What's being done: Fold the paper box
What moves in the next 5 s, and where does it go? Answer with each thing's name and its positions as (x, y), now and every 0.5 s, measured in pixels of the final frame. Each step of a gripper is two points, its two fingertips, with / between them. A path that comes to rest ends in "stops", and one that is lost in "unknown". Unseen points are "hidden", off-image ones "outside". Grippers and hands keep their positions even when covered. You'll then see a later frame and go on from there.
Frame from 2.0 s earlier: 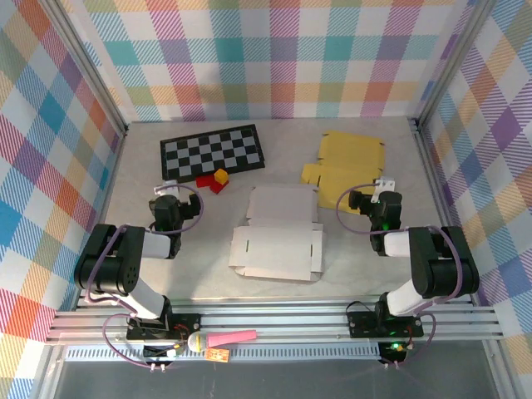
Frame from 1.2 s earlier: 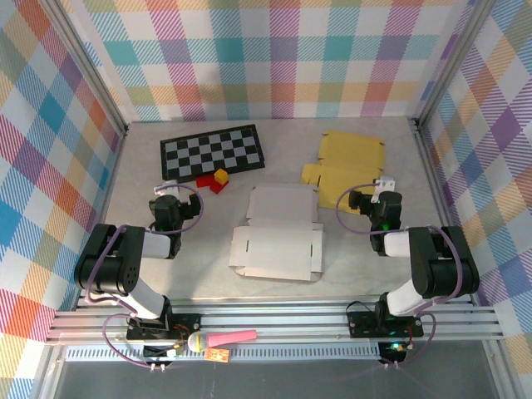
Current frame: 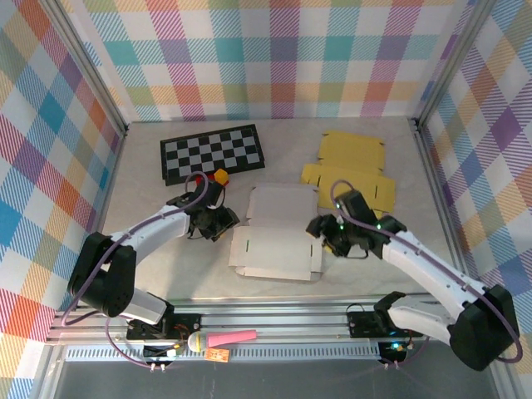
white paper box: (278, 234) (278, 234) (278, 234) (279, 231) (281, 227) (278, 221) (277, 214) (274, 207) (275, 195) (285, 216) (277, 220)
robot's left gripper: (224, 232)/(234, 224) (235, 232)/(244, 225) (241, 239)/(248, 233) (242, 238)/(249, 233) (244, 240)/(251, 234) (245, 241)/(252, 236) (245, 241)/(252, 236) (237, 231)/(252, 221) (206, 185)/(226, 176) (207, 184)/(224, 174) (199, 210)/(212, 202)
robot's right gripper: (309, 231)/(322, 243) (317, 258)/(327, 276) (301, 268)/(311, 285) (297, 264)/(305, 281) (309, 254)/(314, 268) (312, 246)/(316, 257) (301, 239)/(304, 246) (298, 222)/(298, 223) (298, 171)/(298, 172) (292, 175)/(292, 176) (277, 182)/(277, 183)

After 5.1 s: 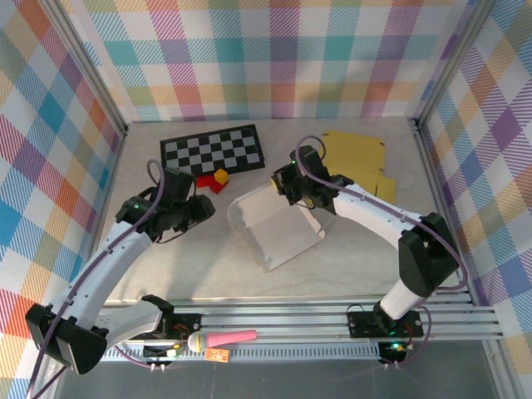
robot's left gripper: (196, 217)/(208, 209) (192, 229)/(200, 225) (198, 233)/(206, 231) (215, 227)/(224, 227) (222, 226)/(230, 227) (227, 224)/(238, 226) (228, 222)/(240, 226) (230, 225)/(243, 229) (233, 219)/(243, 221) stops
robot's right gripper: (273, 181)/(274, 181) (266, 185)/(266, 186) (263, 184)/(263, 184) (261, 182)/(262, 182) (263, 180)/(263, 181) (263, 180)/(263, 181) (263, 180)/(263, 181) (263, 181)/(263, 181) (263, 181)/(263, 181) (261, 185)/(261, 185) (263, 186)/(263, 186)

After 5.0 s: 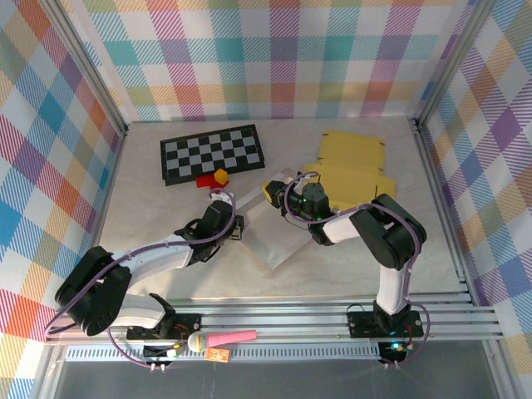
white paper box: (274, 219) (274, 219) (275, 219) (276, 213) (268, 179) (267, 176) (272, 178) (271, 179) (269, 176) stops
robot's left gripper: (233, 219)/(240, 220) (234, 219)/(238, 219) (236, 217)/(237, 217) (234, 205)/(235, 205) (224, 178)/(225, 178) (230, 176)/(231, 176) (240, 180)/(241, 180) (240, 181)/(241, 180) (238, 178)/(238, 178) stops
robot's right gripper: (263, 186)/(263, 186) (263, 185)/(263, 186) (265, 185)/(265, 185) (270, 174)/(276, 190) (312, 127)/(321, 144) (327, 142)/(332, 145) (316, 147)/(321, 149) (321, 148)/(329, 152) (315, 168)/(325, 180) (313, 164)/(317, 171) (308, 160)/(314, 168)

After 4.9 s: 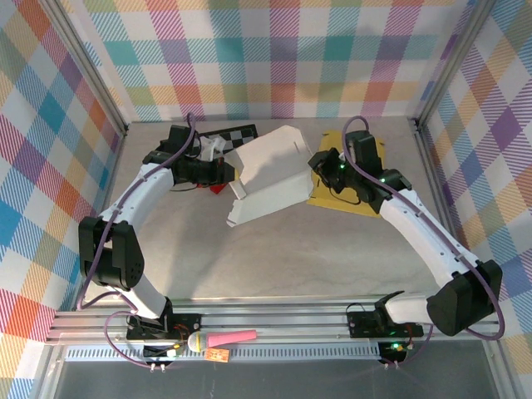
white paper box: (269, 175) (269, 175) (269, 175) (270, 173) (273, 166) (274, 166) (274, 166) (273, 166) (272, 167) (269, 180) (265, 195)
robot's right gripper: (310, 163)/(314, 168) (305, 154)/(311, 170) (307, 146)/(308, 167) (339, 137)/(346, 151) (327, 131)/(332, 137) (312, 136)/(316, 140) (304, 138)/(308, 140) (297, 146)/(303, 146) (293, 149)/(300, 146) (297, 146)/(298, 146) (297, 162)/(298, 161)

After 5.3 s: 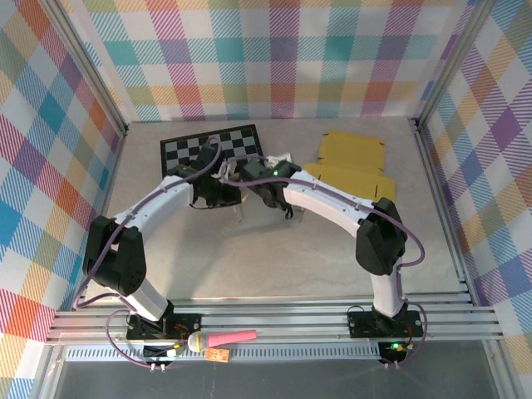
white paper box: (263, 204) (272, 226) (274, 230) (272, 229) (271, 227) (270, 227) (269, 228) (269, 226) (266, 221) (272, 222) (273, 224)
robot's left gripper: (238, 201)/(238, 201) (245, 223)/(245, 223) (246, 221)/(247, 221) (246, 219)/(246, 219) (243, 220)/(245, 220) (241, 219)/(244, 219) (236, 218)/(251, 219) (237, 223)/(242, 223) (241, 218)/(241, 218) (243, 219)/(243, 219) (244, 213)/(244, 213)
robot's right gripper: (300, 187)/(301, 187) (306, 213)/(307, 213) (308, 214)/(308, 214) (306, 217)/(307, 217) (305, 220)/(306, 220) (305, 221)/(306, 221) (305, 219)/(306, 219) (305, 219)/(306, 219) (304, 217)/(305, 217) (302, 218)/(307, 218) (297, 207)/(312, 206)

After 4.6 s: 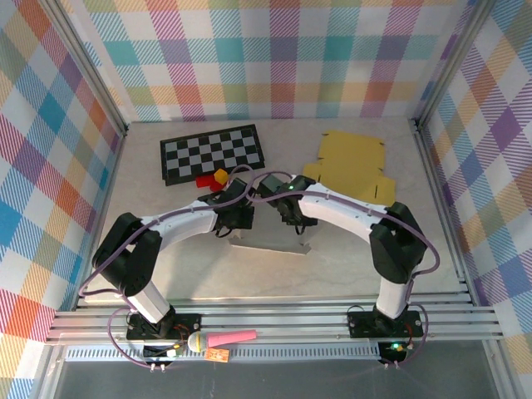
robot's left gripper: (243, 218)/(243, 218) (244, 212)/(244, 213) (249, 206)/(250, 207) (253, 187)/(263, 192) (212, 157)/(225, 154) (190, 207)/(202, 200) (192, 224)/(203, 218) (195, 225)/(205, 220) (194, 233)/(204, 228) (194, 242)/(203, 238) (202, 239)/(213, 234)
robot's right gripper: (299, 216)/(309, 216) (300, 204)/(315, 200) (297, 205)/(312, 197) (297, 207)/(314, 204) (284, 198)/(297, 193) (260, 223)/(272, 211) (258, 221)/(265, 215) (249, 212)/(249, 212) (255, 185)/(255, 185) (272, 185)/(276, 191) (271, 163)/(288, 174)

